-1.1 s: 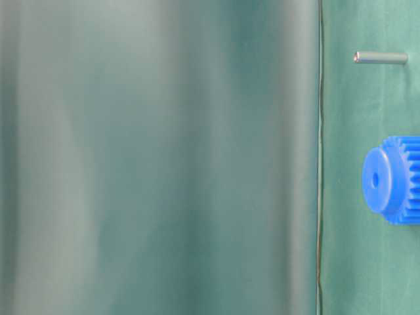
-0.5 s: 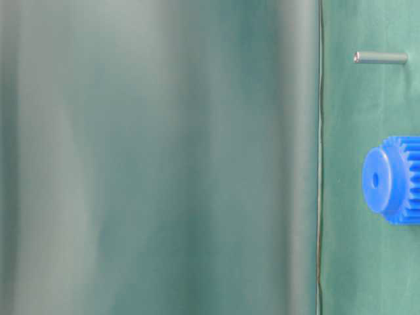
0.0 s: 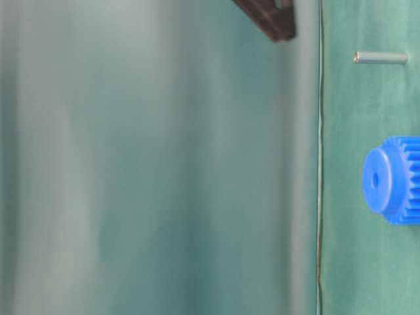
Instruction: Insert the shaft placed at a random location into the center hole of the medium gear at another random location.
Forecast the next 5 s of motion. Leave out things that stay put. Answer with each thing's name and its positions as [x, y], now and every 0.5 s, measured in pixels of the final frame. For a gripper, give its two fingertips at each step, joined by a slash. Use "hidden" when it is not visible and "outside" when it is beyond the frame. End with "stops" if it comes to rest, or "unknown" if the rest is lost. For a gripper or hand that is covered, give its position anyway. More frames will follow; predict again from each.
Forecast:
silver metal shaft: [381, 58] [381, 58] [381, 58] [374, 59] [339, 66] [328, 78] [319, 99] [313, 161] [314, 183] [327, 183] [340, 184]
black robot gripper: [290, 37]/[277, 39] [357, 60]/[337, 56] [372, 70]/[355, 66] [355, 71]/[350, 69] [319, 78]/[314, 76] [309, 90]/[304, 88] [299, 112]/[295, 110] [292, 175]/[288, 172] [293, 196]/[289, 193] [305, 198]/[301, 194] [318, 199]/[314, 196]

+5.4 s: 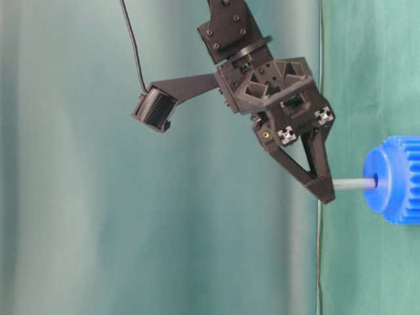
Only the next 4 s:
silver metal shaft: [350, 184] [335, 179] [361, 181] [372, 181] [383, 181] [390, 180] stops
black robot gripper: [329, 200]/[324, 197] [314, 196]/[310, 192] [342, 198]/[337, 194] [353, 197]/[348, 194] [365, 197]/[359, 193] [376, 198]/[363, 190] [351, 197]/[329, 184] [304, 188]/[283, 176] [303, 180]/[282, 168]

